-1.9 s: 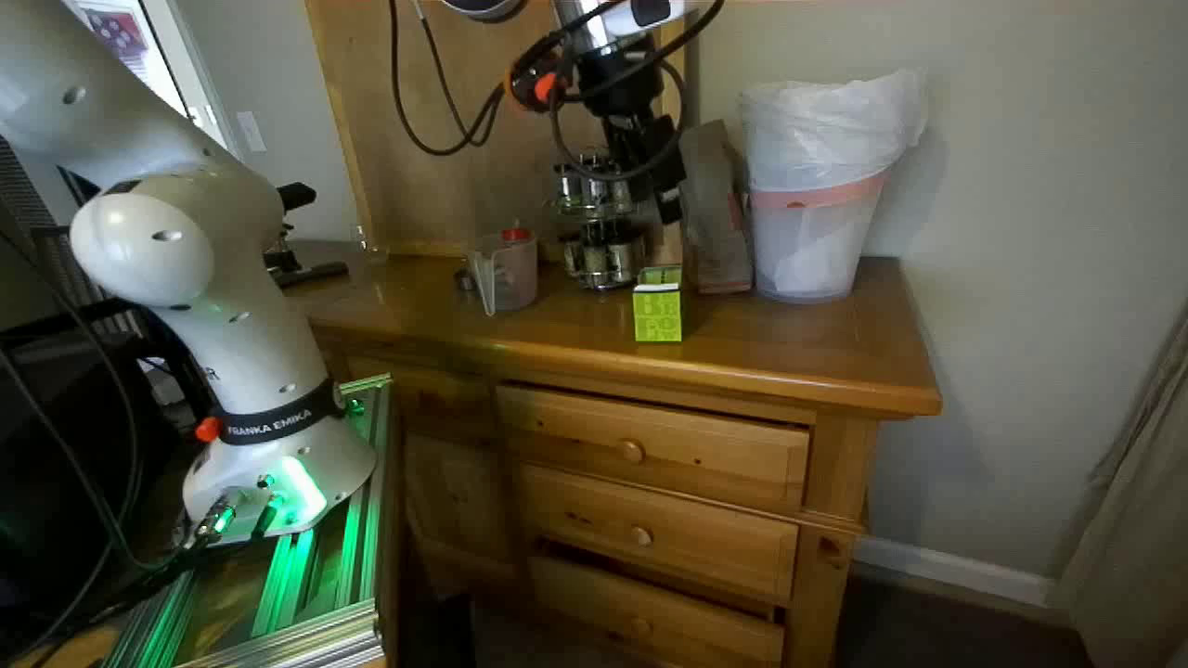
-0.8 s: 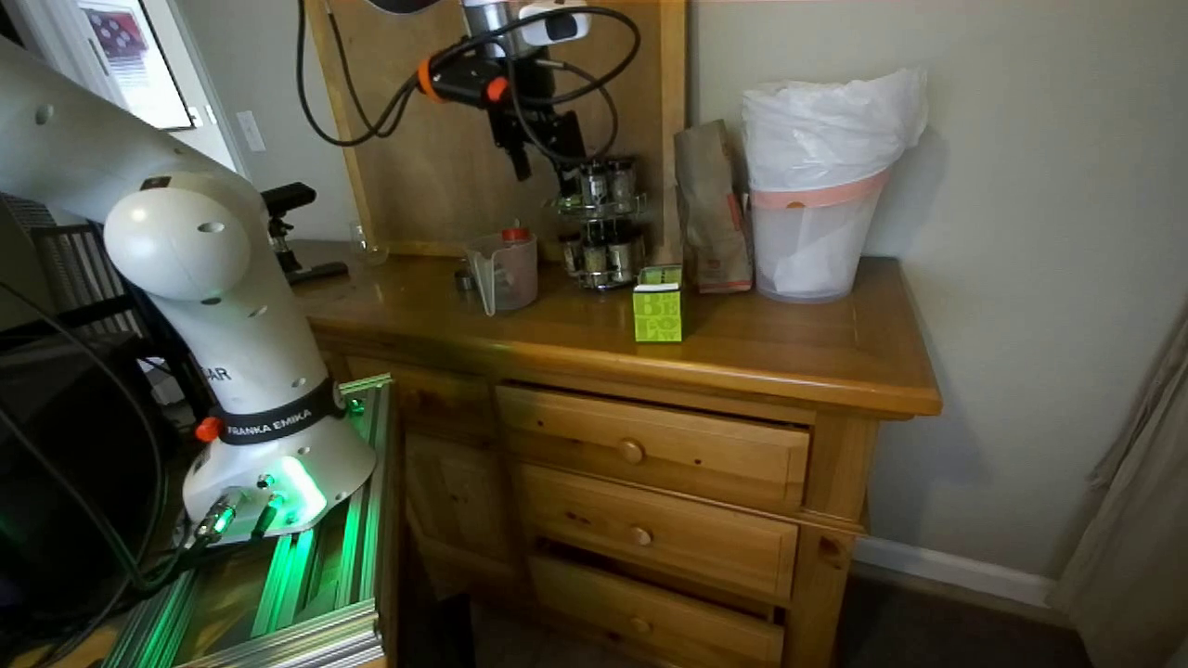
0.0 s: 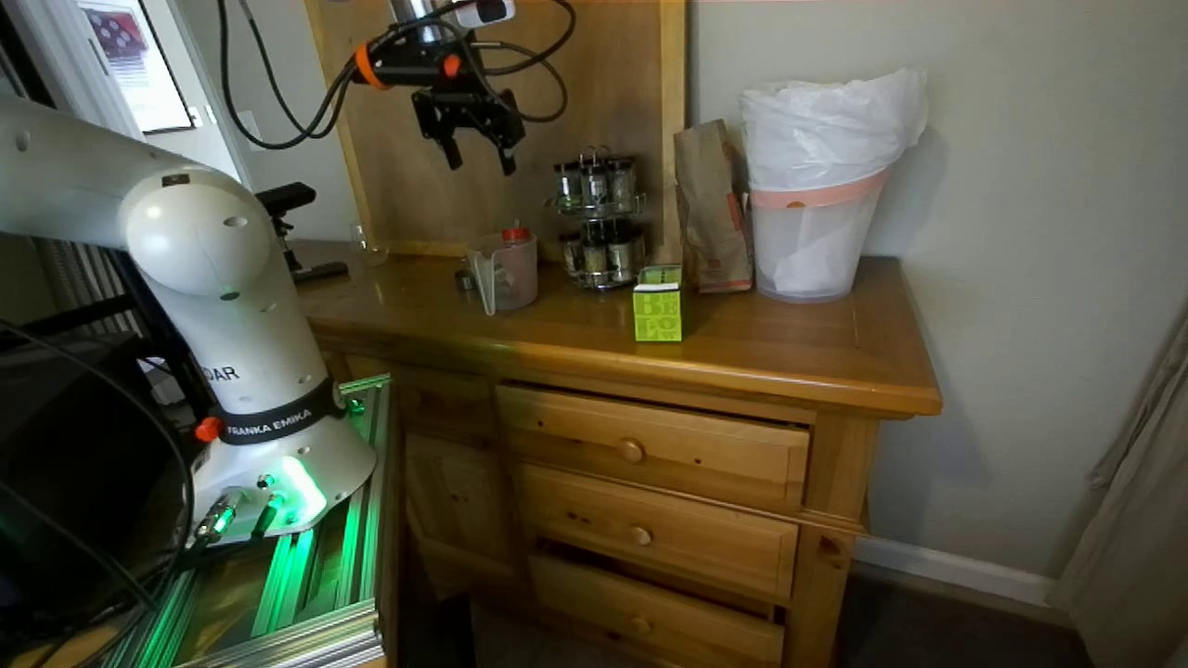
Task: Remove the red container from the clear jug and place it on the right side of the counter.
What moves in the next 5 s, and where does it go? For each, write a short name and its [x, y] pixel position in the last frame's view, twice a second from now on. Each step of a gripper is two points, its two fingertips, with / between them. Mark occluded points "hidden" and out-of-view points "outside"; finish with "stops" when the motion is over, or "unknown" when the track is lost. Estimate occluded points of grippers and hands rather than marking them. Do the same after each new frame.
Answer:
small green tea packet: [566, 200] [566, 200] [566, 200] [566, 200] [567, 199] [567, 198] [566, 199] [561, 233] [557, 297] stops
gripper: [510, 173]/[460, 168] [473, 171]/[423, 177] [503, 194]/[456, 199] [503, 207]/[456, 211] [517, 223]/[473, 225] [537, 226]/[494, 227] [538, 235]/[499, 236] [527, 234]/[509, 234] [523, 226]/[508, 227] [530, 226]/[492, 228] [527, 233]/[483, 233]

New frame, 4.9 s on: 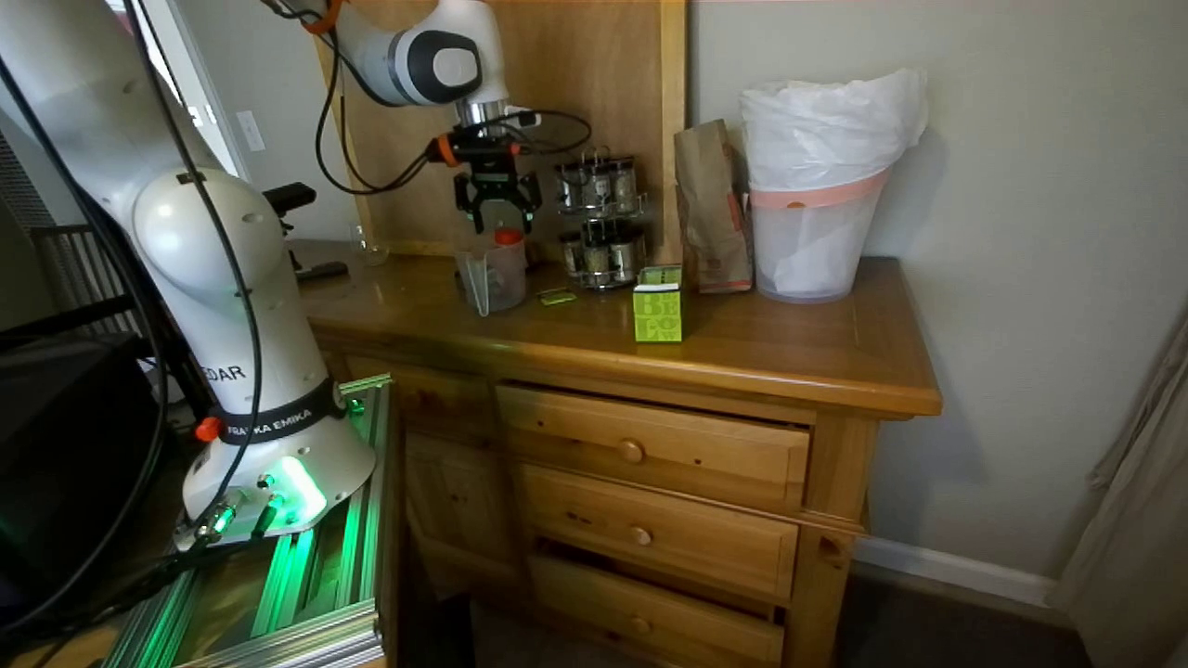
gripper: [527, 233]/[483, 233] [526, 233]/[482, 233] [521, 236]/[480, 236] [512, 240]/[493, 240] [512, 234]/[478, 235] [507, 235]/[468, 236] [502, 245]/[485, 246] [512, 241]/[484, 242] [513, 228]/[471, 230] stops

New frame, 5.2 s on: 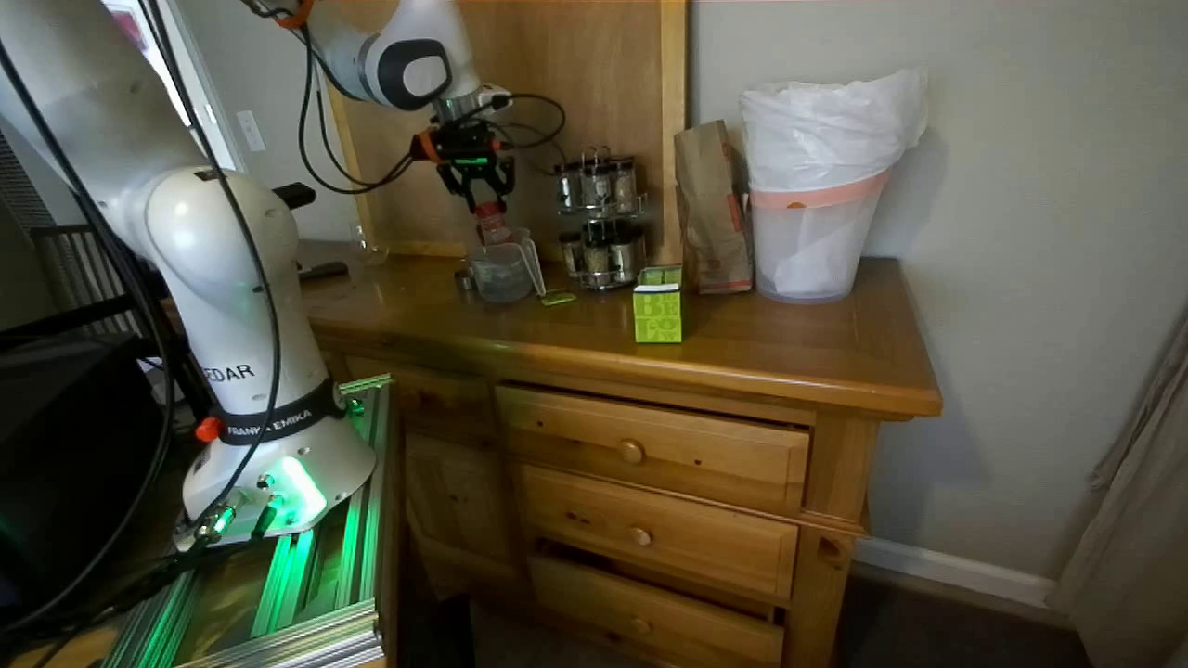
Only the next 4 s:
red spice container: [498, 241] [498, 197] [529, 182] [536, 199] [541, 218] [546, 251] [567, 258] [585, 265] [590, 275]
gripper: [503, 211]/[476, 212] [503, 172]/[474, 169] [528, 150]/[504, 153] [537, 164]/[514, 167] [543, 186]/[521, 186] [552, 224]/[530, 219] [574, 231]/[555, 219] [592, 238]/[574, 227] [598, 249]/[579, 236]

